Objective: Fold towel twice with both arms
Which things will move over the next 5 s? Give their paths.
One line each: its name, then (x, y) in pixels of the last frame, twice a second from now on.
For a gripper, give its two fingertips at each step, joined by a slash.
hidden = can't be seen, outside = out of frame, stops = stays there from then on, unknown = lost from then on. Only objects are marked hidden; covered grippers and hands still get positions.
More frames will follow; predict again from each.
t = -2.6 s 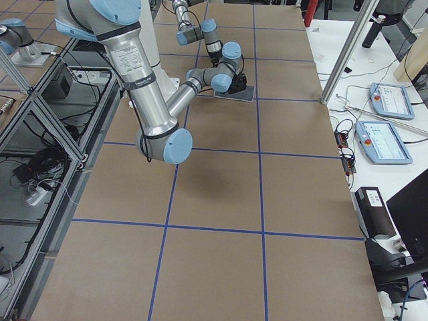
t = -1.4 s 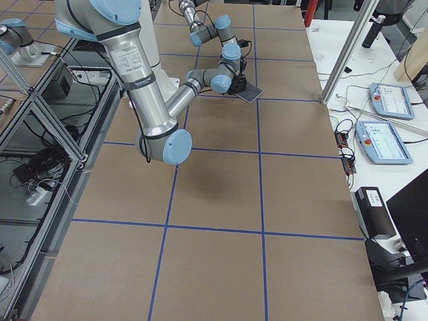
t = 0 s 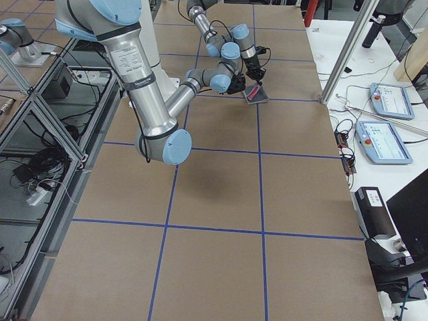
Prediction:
robot's left gripper: (260, 85)/(260, 85) (263, 88)/(263, 88) (264, 91)/(265, 91) (267, 95)/(267, 95) (266, 98)/(273, 98) (265, 94)/(278, 93) (262, 82)/(275, 81) (255, 65)/(267, 64) stops
robot's right gripper: (238, 88)/(223, 93) (240, 90)/(224, 95) (240, 95)/(225, 100) (240, 97)/(225, 103) (239, 100)/(224, 105) (239, 100)/(224, 106) (241, 94)/(226, 100) (249, 90)/(236, 97) (251, 93)/(240, 100) (254, 95)/(244, 101) (255, 97)/(246, 103)

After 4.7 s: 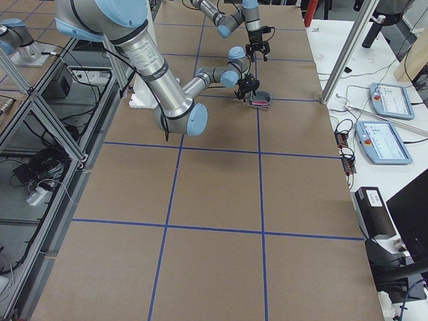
robot's left gripper: (252, 62)/(264, 62) (252, 63)/(264, 62) (252, 63)/(264, 63) (252, 63)/(264, 63) (252, 65)/(264, 64) (251, 67)/(263, 66) (251, 67)/(263, 67) (251, 67)/(262, 67) (251, 67)/(262, 67) (252, 64)/(262, 63) (241, 46)/(247, 49)
robot's right gripper: (254, 95)/(245, 102) (255, 97)/(246, 103) (251, 100)/(251, 100) (254, 97)/(254, 98) (258, 98)/(257, 98) (256, 100)/(256, 100) (256, 105)/(256, 105) (258, 107)/(258, 107) (265, 106)/(258, 111) (272, 107)/(260, 116) (269, 123)/(260, 135)

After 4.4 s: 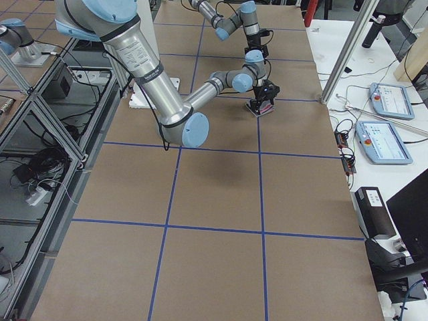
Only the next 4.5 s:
robot's left gripper: (252, 65)/(263, 65) (243, 50)/(250, 52) (235, 27)/(235, 33) (230, 14)/(227, 20) (229, 8)/(226, 13) (230, 5)/(229, 10) (231, 0)/(231, 6) outside/(232, 4) stops
robot's right gripper: (272, 105)/(259, 114) (270, 119)/(260, 130) (258, 145)/(253, 161) (243, 166)/(241, 185) (239, 181)/(240, 202) (235, 185)/(237, 206) (235, 183)/(237, 204) stops

